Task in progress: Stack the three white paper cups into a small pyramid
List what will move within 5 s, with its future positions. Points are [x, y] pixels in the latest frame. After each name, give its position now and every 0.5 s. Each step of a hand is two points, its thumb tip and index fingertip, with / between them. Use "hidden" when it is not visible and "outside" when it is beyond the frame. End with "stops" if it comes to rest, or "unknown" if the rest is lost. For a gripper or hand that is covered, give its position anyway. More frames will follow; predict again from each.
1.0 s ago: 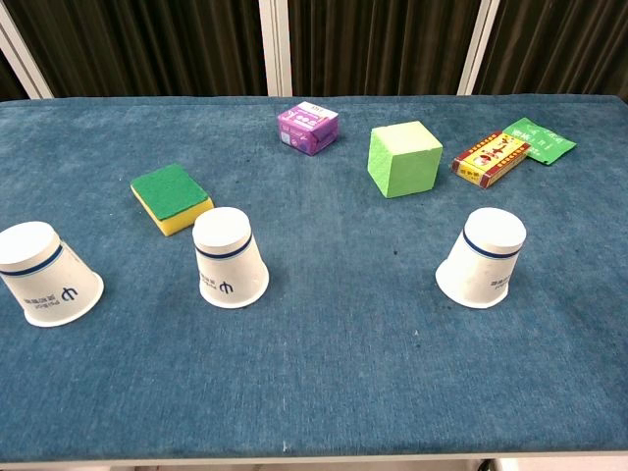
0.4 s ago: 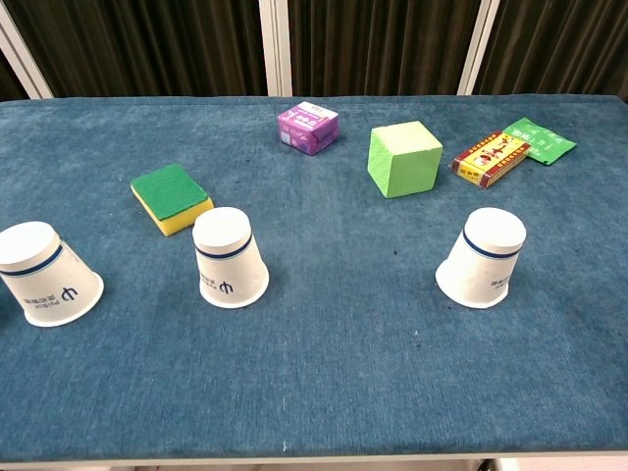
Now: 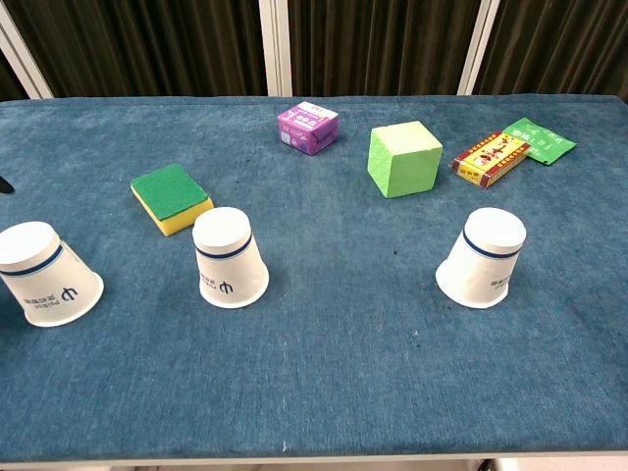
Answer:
white paper cup: [49, 275] [49, 275] [63, 254] [111, 246] [164, 253] stops
white paper cup: [482, 259] [482, 259] [482, 259] [482, 259] [482, 259] [482, 259] [482, 259] [479, 257] [464, 222] [278, 151] [168, 181]
left robot hand: [0, 270]/[13, 190] [11, 285]/[46, 212] [38, 261]/[61, 199] [95, 250]/[111, 194] [155, 254]/[169, 201] [143, 250]/[164, 186] [43, 206]/[62, 138] [3, 207]/[22, 141] [0, 204]/[3, 138] outside outside
right robot hand: outside outside outside outside outside outside [582, 263]/[512, 140] [501, 261]/[448, 204] [487, 221]/[447, 181] [297, 144]/[246, 90] [168, 178]/[121, 134]

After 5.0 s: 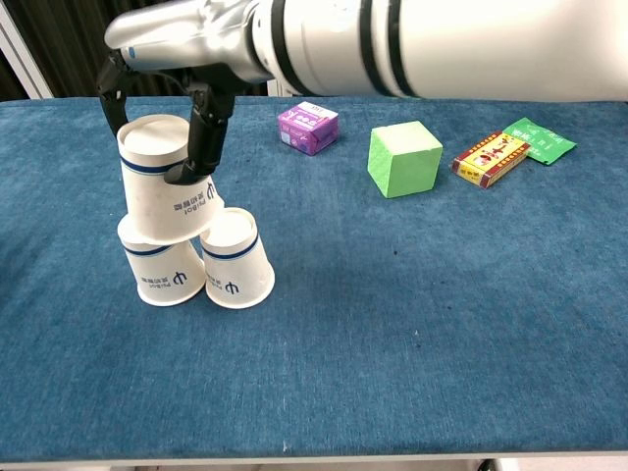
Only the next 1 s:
white paper cup: [168, 181] [173, 190] [164, 194]
right robot hand: [168, 178]/[121, 134] [170, 187]/[129, 147] [171, 187]/[115, 140]

